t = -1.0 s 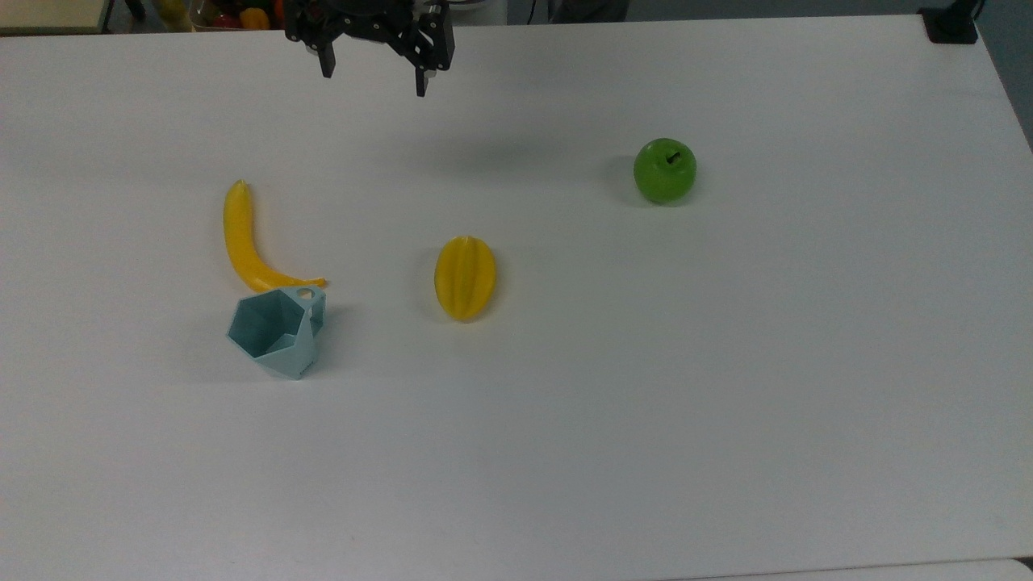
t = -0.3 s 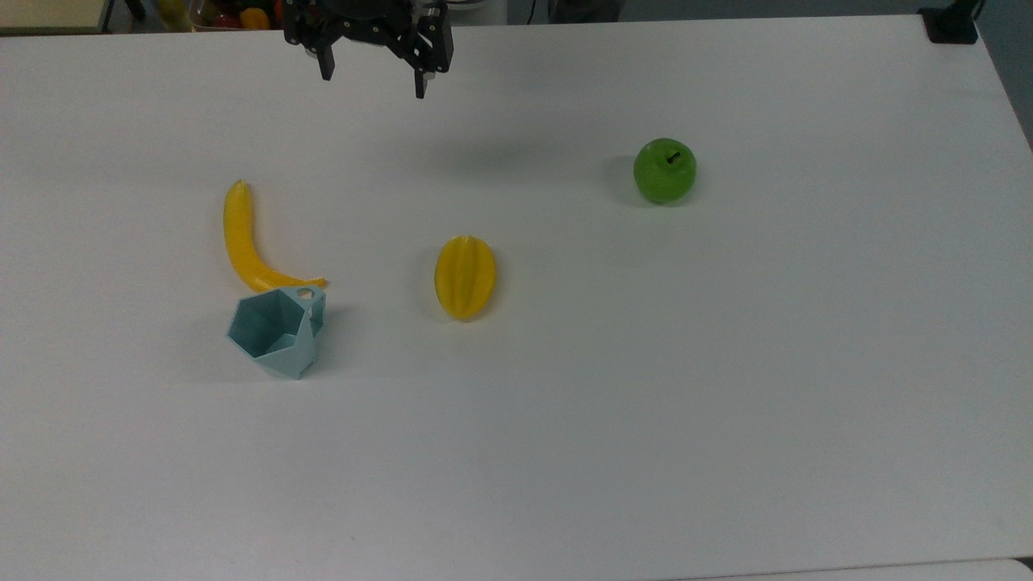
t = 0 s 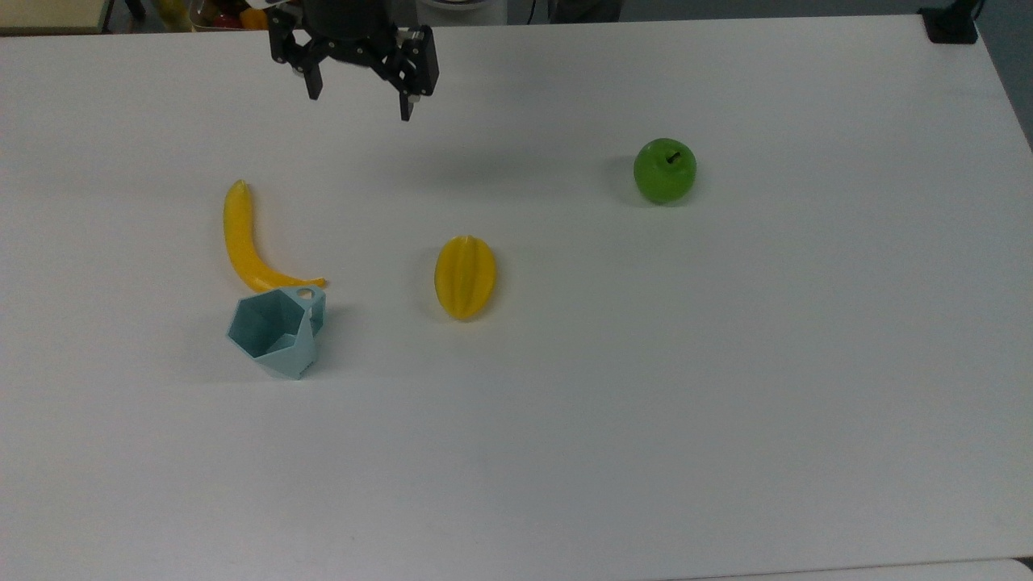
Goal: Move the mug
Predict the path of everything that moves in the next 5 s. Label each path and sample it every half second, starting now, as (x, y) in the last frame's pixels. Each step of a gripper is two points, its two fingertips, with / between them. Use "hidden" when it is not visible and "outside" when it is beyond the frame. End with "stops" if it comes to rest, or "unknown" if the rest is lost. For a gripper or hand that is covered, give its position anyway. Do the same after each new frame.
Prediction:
light blue faceted mug: (278, 331) (278, 331) (278, 331) (265, 332) (262, 332) (315, 272) (398, 193) (479, 175) (520, 164) stops
gripper: (318, 99)/(401, 116) (304, 214)/(367, 249) (291, 281)/(331, 314) (299, 308)/(315, 321) (298, 310)/(310, 320) (339, 244)/(353, 253) (415, 174)/(430, 182) (481, 139)/(496, 145) (510, 133)/(526, 136) (498, 127)/(545, 135) (481, 100)/(547, 113)

